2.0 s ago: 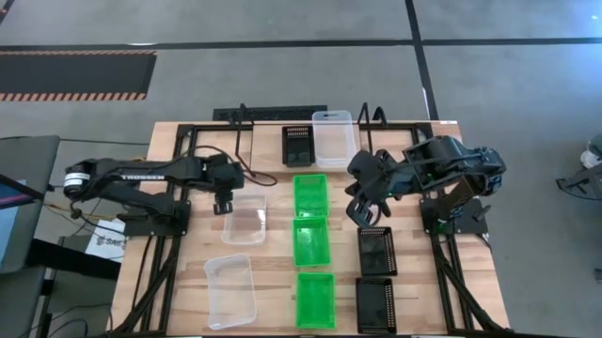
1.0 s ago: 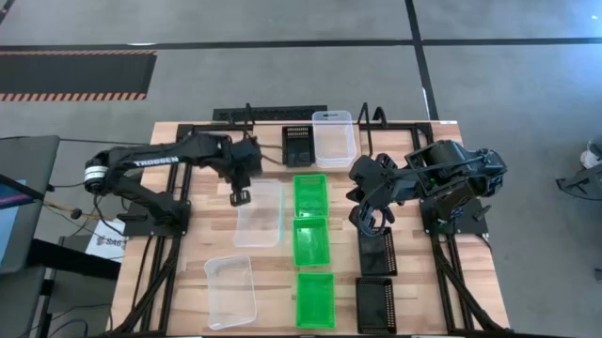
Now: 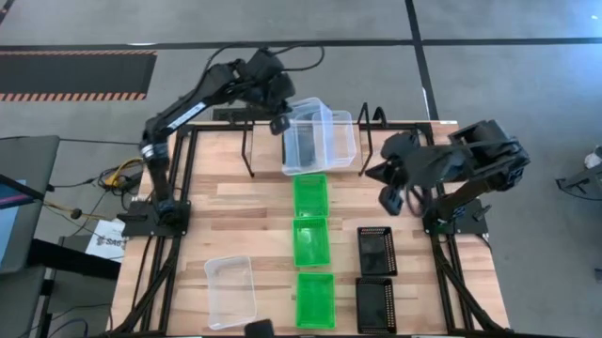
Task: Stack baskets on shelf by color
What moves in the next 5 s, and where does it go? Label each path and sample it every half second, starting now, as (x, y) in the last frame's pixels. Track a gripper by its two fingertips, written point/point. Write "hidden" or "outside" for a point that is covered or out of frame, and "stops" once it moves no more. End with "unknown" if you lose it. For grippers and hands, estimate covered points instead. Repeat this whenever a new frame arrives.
clear plastic container: (308, 137) (319, 122) (315, 107) (316, 109) (317, 111) (318, 119) (311, 119) (309, 118) (320, 117) (329, 115) (333, 109)
robot's left gripper: (292, 111)/(292, 111) (297, 98)/(297, 98) (288, 84)/(288, 84) (293, 87)/(293, 87) (291, 89)/(291, 89) (295, 87)/(297, 91) (277, 76)/(283, 87) (281, 63)/(287, 77) (282, 77)/(290, 100) (264, 113)/(274, 133) (237, 124)/(248, 142)
robot's right gripper: (366, 174)/(367, 174) (369, 117)/(369, 117) (335, 114)/(340, 110) (325, 108)/(333, 100) (324, 110)/(330, 104) (328, 109)/(329, 109) (327, 105)/(328, 105) (325, 107)/(325, 107) (331, 104)/(331, 104) (342, 100)/(342, 100) (353, 95)/(353, 95)

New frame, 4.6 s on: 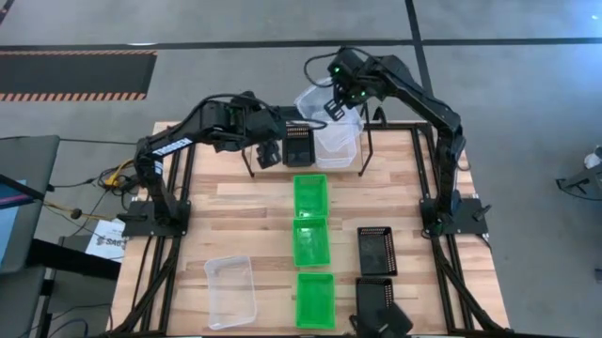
clear plastic container: (329, 114) (334, 108) (330, 123) (334, 125) (339, 126) (340, 127) (341, 129) (341, 131) (338, 138) stops
robot's left gripper: (264, 118)/(273, 138) (232, 125)/(244, 143) (223, 126)/(234, 144) stops
robot's right gripper: (344, 98)/(344, 98) (350, 95)/(350, 95) (348, 113)/(348, 113) (351, 109)/(351, 109) (355, 121)/(355, 121) (356, 121)/(356, 121) (357, 122)/(357, 122) (355, 126)/(355, 126) (351, 126)/(353, 125) (340, 122)/(345, 119) (343, 142)/(343, 142)

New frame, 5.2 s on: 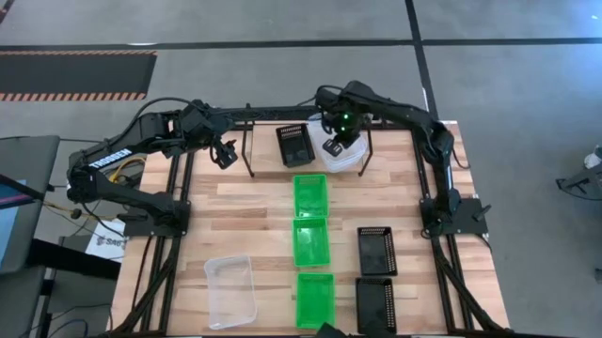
robot's right gripper: (346, 150)/(346, 149) (318, 153)/(318, 153) (325, 128)/(325, 128) (334, 113)/(334, 113) (347, 114)/(347, 114) (347, 117)/(347, 117) (302, 123)/(302, 123) (296, 136)/(296, 136) (301, 133)/(301, 133) (311, 130)/(311, 130) (306, 129)/(306, 129)

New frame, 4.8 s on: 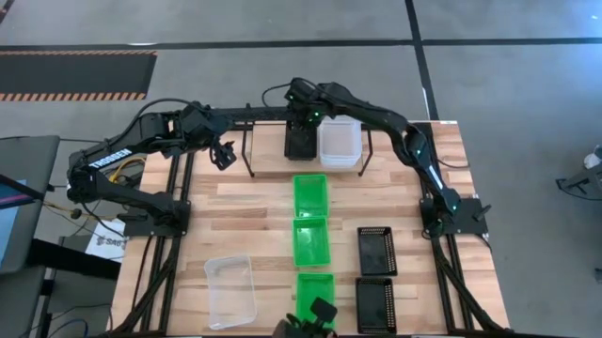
green plastic basket: (310, 196) (310, 196) (310, 196) (310, 196) (310, 196) (310, 196) (309, 196) (298, 177) (270, 137) stops
robot's left gripper: (220, 125)/(232, 142) (230, 148)/(238, 164) (244, 159)/(250, 176) (283, 177)/(287, 192) (288, 186)/(299, 196) (292, 183)/(305, 191) (295, 191)/(300, 194) (288, 160)/(288, 160) (256, 125)/(256, 125) (256, 126)/(256, 126) (258, 134)/(258, 134)
robot's right gripper: (303, 126)/(303, 126) (329, 118)/(329, 118) (361, 111)/(361, 111) (359, 123)/(360, 123) stops

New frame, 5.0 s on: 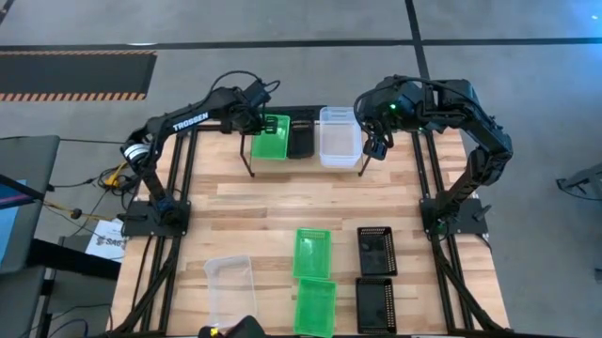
robot's left gripper: (258, 134)/(258, 134) (260, 134)/(260, 134) (260, 133)/(260, 133) (261, 128)/(268, 129) (262, 116)/(271, 118) (238, 123)/(247, 129) (226, 119)/(233, 129) (205, 110)/(213, 119) stops
robot's right gripper: (360, 121)/(360, 121) (360, 120)/(360, 120) (360, 121)/(360, 121) (360, 122)/(360, 122) (359, 122)/(359, 122) (326, 141)/(326, 141) (298, 146)/(298, 146) (291, 154)/(291, 154) (299, 136)/(299, 136) (306, 143)/(306, 143) (308, 157)/(308, 157)

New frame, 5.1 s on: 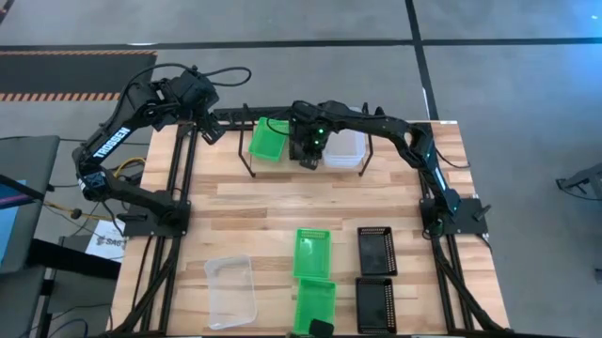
robot's left gripper: (205, 107)/(213, 117) (205, 108)/(213, 117) (207, 110)/(215, 119) (209, 111)/(216, 121) (230, 119)/(236, 129) (278, 172)/(280, 183) (299, 201)/(300, 213) (303, 211)/(304, 221) (306, 218)/(304, 229) (301, 222)/(299, 232) (308, 225)/(307, 235)
robot's right gripper: (306, 157)/(306, 157) (290, 147)/(290, 147) (271, 142)/(271, 142) (271, 146)/(271, 146) (329, 144)/(329, 144) (371, 114)/(371, 114) (373, 114)/(373, 114) (368, 118)/(368, 118) stops

